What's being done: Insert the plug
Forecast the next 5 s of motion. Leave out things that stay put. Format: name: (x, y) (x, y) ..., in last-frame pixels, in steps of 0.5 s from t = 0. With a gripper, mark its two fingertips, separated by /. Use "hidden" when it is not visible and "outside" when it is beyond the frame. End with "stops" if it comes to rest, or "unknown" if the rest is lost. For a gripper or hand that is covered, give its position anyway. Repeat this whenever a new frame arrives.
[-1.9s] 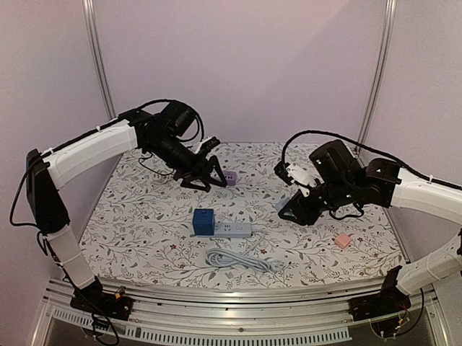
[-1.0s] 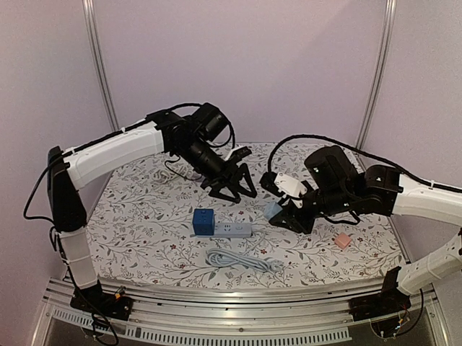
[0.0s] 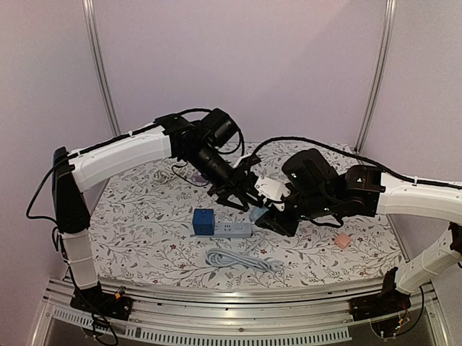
light blue cube plug: (258, 214) (255, 212) (254, 210) (252, 207) (247, 199) (242, 190) (236, 181) (229, 172) (223, 173) (226, 187) (230, 203)
robot's left gripper: (249, 210)/(262, 206) (248, 215)/(260, 211) (254, 212)/(260, 210) (254, 211)/(261, 210) (251, 204)/(257, 203) (246, 199)/(253, 198) (236, 180)/(242, 181) (227, 171)/(231, 177) (220, 169)/(220, 178) (223, 185)/(223, 193) (230, 204)/(230, 211)
robot's right gripper: (257, 223)/(263, 210) (251, 217)/(259, 205) (250, 215)/(258, 204) (250, 216)/(259, 203) (248, 219)/(271, 194) (252, 214)/(275, 189) (257, 206)/(283, 184) (274, 207)/(303, 189) (284, 211)/(315, 196) (290, 219)/(320, 205) (292, 225)/(321, 208)

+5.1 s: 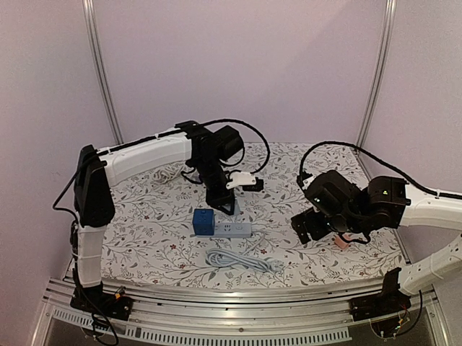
light blue cube plug: (231, 208) (230, 213) (226, 218) stops
robot's left gripper: (230, 207)/(231, 214) (228, 212)/(229, 218) (224, 216)/(224, 222) (224, 216)/(224, 222) (224, 218)/(224, 224) stops
robot's right gripper: (292, 225)/(322, 209) (292, 228)/(321, 211) (289, 229)/(317, 212) (288, 230)/(317, 213) (288, 232)/(316, 214) (288, 233)/(316, 215) (288, 232)/(317, 215) (282, 223)/(311, 204) (286, 216)/(313, 197) (299, 201)/(331, 187) (307, 199)/(340, 187)

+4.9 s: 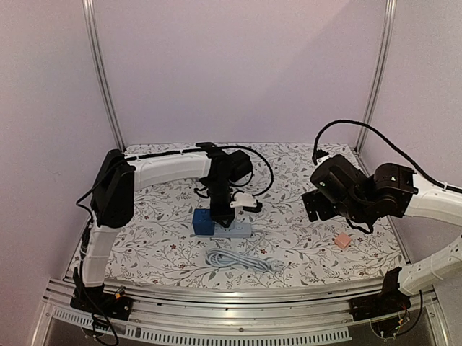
robot's left gripper: (226, 220)/(226, 226) (225, 221)/(225, 227) (225, 220)/(225, 227) (227, 210)/(229, 234) (226, 187)/(230, 214) (180, 128)/(203, 152) (156, 146)/(183, 162) (167, 163)/(195, 176) (177, 168)/(204, 183) (178, 169)/(204, 185) (178, 169)/(203, 186)
robot's right gripper: (306, 200)/(339, 187) (313, 200)/(346, 189) (314, 200)/(347, 189) (318, 201)/(351, 190) (321, 200)/(353, 190) (316, 187)/(349, 182) (317, 198)/(350, 196) (334, 216)/(364, 219) (323, 232)/(349, 221) (329, 239)/(350, 224) (334, 241)/(351, 230)

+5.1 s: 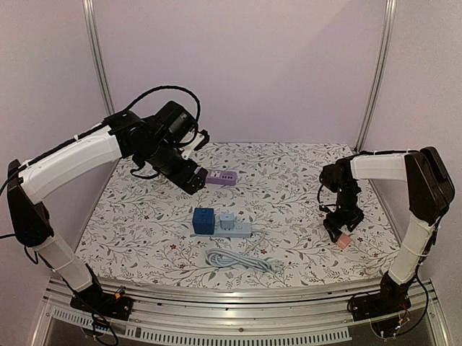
pink cube plug: (343, 241) (343, 240) (341, 240) (327, 217) (314, 196) (320, 173) (314, 151) (296, 143) (289, 145) stops
robot's left gripper: (178, 169)/(203, 186) (178, 170)/(203, 187) (176, 173)/(201, 189) (177, 168)/(204, 181) (187, 160)/(214, 170) (202, 145)/(230, 149) (227, 136)/(250, 139) (253, 138)/(268, 140) (266, 140)/(280, 142) (275, 144)/(287, 145) (280, 146)/(291, 148)
robot's right gripper: (335, 241)/(350, 231) (336, 242)/(346, 236) (336, 241)/(345, 236) (320, 216)/(331, 216) (311, 189)/(318, 199) (321, 164)/(322, 178) (319, 144)/(318, 158) (301, 131)/(300, 147) (291, 136)/(290, 153) (289, 138)/(289, 154) (294, 135)/(293, 152)

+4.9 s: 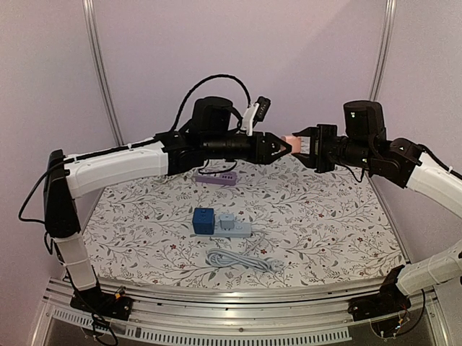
pink cube plug: (291, 144) (292, 143) (291, 144) (291, 142) (291, 140) (289, 141) (287, 141) (262, 141) (235, 140) (220, 144) (219, 155)
robot's left gripper: (280, 147)/(291, 148) (279, 145)/(294, 148) (285, 141)/(295, 143) (286, 140)/(295, 143) (288, 143)/(295, 145) (286, 142)/(293, 144) (285, 142)/(291, 144) (267, 147)/(273, 150) (233, 143)/(238, 148) (214, 141)/(218, 148) (216, 156)/(217, 162)
robot's right gripper: (293, 136)/(292, 152) (294, 135)/(293, 152) (293, 135)/(293, 152) (294, 133)/(292, 150) (294, 131)/(292, 148) (289, 133)/(288, 150) (288, 133)/(287, 150) (286, 135)/(285, 171) (309, 150)/(315, 183) (304, 167)/(323, 190) (315, 192)/(337, 212)

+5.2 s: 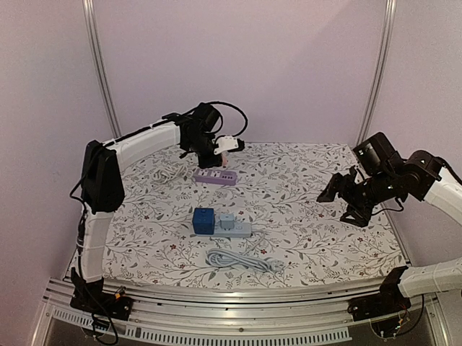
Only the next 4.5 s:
pink cube plug: (219, 159) (215, 163) (211, 163) (208, 169) (197, 178) (191, 185) (188, 184) (191, 187) (200, 189) (194, 191)
purple power strip: (216, 177) (216, 177) (216, 177) (215, 179) (209, 196) (201, 207) stops
robot's left gripper: (217, 158)/(218, 165) (212, 160)/(214, 166) (207, 157)/(209, 163) (205, 163)/(206, 168) (194, 174)/(195, 180) (185, 187)/(187, 194) (184, 183)/(187, 189) (185, 187)/(186, 194) (200, 189)/(198, 195) (191, 189)/(187, 195)
robot's right gripper: (318, 199)/(340, 218) (318, 208)/(341, 224) (308, 206)/(333, 219) (301, 203)/(326, 213) (302, 201)/(326, 213) (309, 203)/(332, 217) (322, 207)/(343, 221) (334, 213)/(355, 228) (338, 219)/(359, 235) (335, 220)/(358, 234)

